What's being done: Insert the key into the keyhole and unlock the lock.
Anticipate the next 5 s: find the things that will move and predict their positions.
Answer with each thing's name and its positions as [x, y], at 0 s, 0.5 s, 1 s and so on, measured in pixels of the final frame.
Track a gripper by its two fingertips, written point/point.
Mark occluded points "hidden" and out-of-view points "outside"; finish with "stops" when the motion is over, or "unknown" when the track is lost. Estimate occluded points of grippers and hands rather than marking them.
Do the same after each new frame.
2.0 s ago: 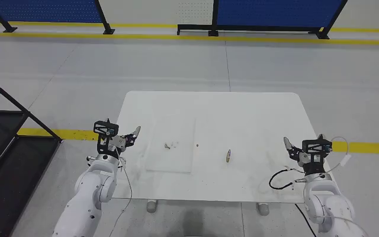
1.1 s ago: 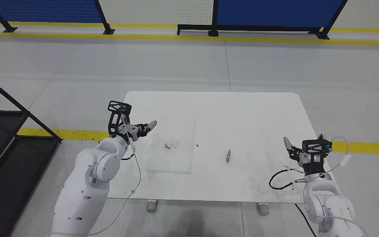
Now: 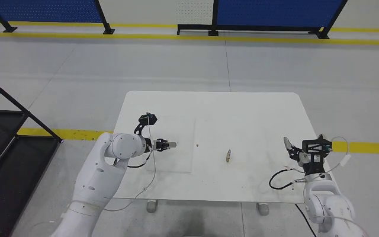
small silver key: hidden hidden [167, 146] [167, 146] [167, 146] [168, 146] [160, 145] [153, 144] [146, 142] stops
robot's left gripper: [152, 144]/[177, 144] [160, 145]/[175, 146] [163, 146]/[171, 146] [165, 146]/[170, 147] [166, 146]/[168, 146] [167, 146]/[167, 146] [164, 138]/[165, 138] [157, 139]/[157, 139] [144, 143]/[144, 142] stops
robot's right gripper: [280, 139]/[320, 136] [280, 139]/[320, 136] [280, 139]/[320, 136] [280, 139]/[320, 136] [280, 139]/[320, 136] [280, 139]/[320, 136] [280, 139]/[320, 136] [280, 139]/[320, 136] [280, 139]/[320, 136] [280, 139]/[320, 136] [254, 151]/[287, 141]

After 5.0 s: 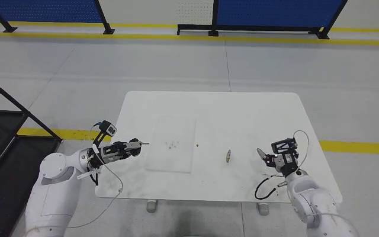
brass padlock: [229, 156] [229, 156] [229, 156] [229, 156] [229, 156] [229, 156] [229, 156] [228, 156] [228, 154] [226, 151] [216, 147]
robot's right gripper: [254, 151]/[287, 141] [233, 147]/[262, 138] [224, 148]/[254, 141] [223, 149]/[252, 143] [216, 154]/[245, 146] [214, 159]/[244, 154] [215, 160]/[237, 156] [219, 159]/[231, 158] [222, 158]/[229, 157] [224, 149]/[225, 149] [211, 146]/[212, 146]

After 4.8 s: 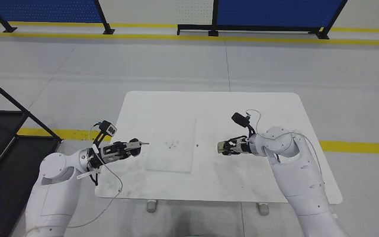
small silver key: [144, 143] [144, 143] [144, 143] [144, 143] [144, 143] [149, 148] [153, 152] [163, 157] [171, 160] [175, 161] [175, 161]
brass padlock: [222, 148] [207, 146] [207, 147] [204, 152] [201, 157] stops
robot's left gripper: [142, 144]/[142, 143] [142, 144]/[142, 143] [142, 144]/[142, 143] [142, 144]/[142, 143] [142, 144]/[142, 143] [142, 144]/[142, 143] [148, 148]/[148, 147] [162, 160]/[162, 160] [173, 161]/[173, 161] stops
robot's right gripper: [218, 148]/[219, 148] [202, 146]/[203, 147] [202, 147]/[203, 147] [200, 152]/[200, 152] [196, 157]/[196, 157] stops

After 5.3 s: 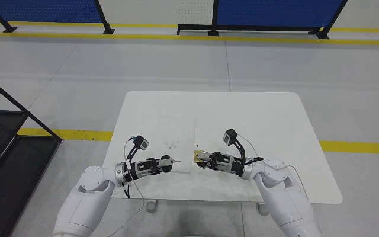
small silver key: [175, 161] [176, 161] [178, 161] [183, 162] [184, 164] [183, 162] [181, 158] [181, 158] [181, 158] [180, 159] [177, 161]
robot's left gripper: [173, 161]/[173, 161] [174, 160]/[174, 160] [176, 160]/[176, 161] [182, 162]/[182, 163] [182, 165]/[183, 165] [181, 162]/[181, 162] [180, 158]/[180, 159] [179, 158]/[179, 159] [179, 158]/[179, 159] [179, 158]/[179, 159] [174, 161]/[174, 162]

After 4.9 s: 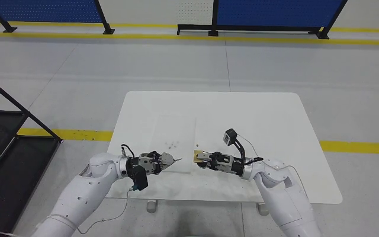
small silver key: [177, 160] [176, 164] [179, 166] [177, 163] [177, 163] [177, 164] [178, 166] stops
brass padlock: [200, 156] [200, 156] [200, 156] [200, 156] [199, 158] [194, 163] stops
robot's left gripper: [175, 161]/[175, 161] [174, 165]/[174, 165] [177, 167]/[177, 167] [175, 164]/[175, 164] [175, 164]/[175, 164] [175, 164]/[175, 164] [176, 167]/[176, 167] stops
robot's right gripper: [196, 156]/[196, 157] [196, 156]/[196, 157] [196, 156]/[196, 157] [196, 156]/[196, 157] [193, 160]/[193, 160] [189, 163]/[189, 163] [189, 163]/[189, 163] [188, 165]/[188, 165] stops

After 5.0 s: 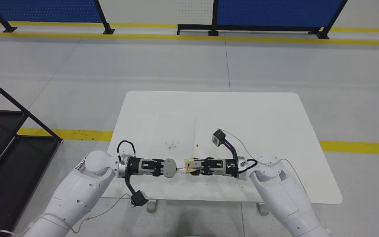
small silver key: [179, 169] [179, 168] [179, 167] [179, 164] [179, 161] [179, 159] [180, 157] stops
brass padlock: [191, 165] [191, 164] [191, 164] [192, 160] [194, 155] [194, 153] stops
robot's left gripper: [178, 170]/[178, 170] [177, 168]/[177, 169] [178, 168]/[178, 168] [178, 163]/[178, 163] [177, 160]/[177, 160] [178, 157]/[178, 157] stops
robot's right gripper: [188, 166]/[188, 166] [187, 166]/[187, 166] [187, 166]/[187, 166] [187, 160]/[187, 160] [191, 153]/[191, 154] [192, 149]/[192, 149] [190, 149]/[190, 149] [189, 150]/[189, 151] stops

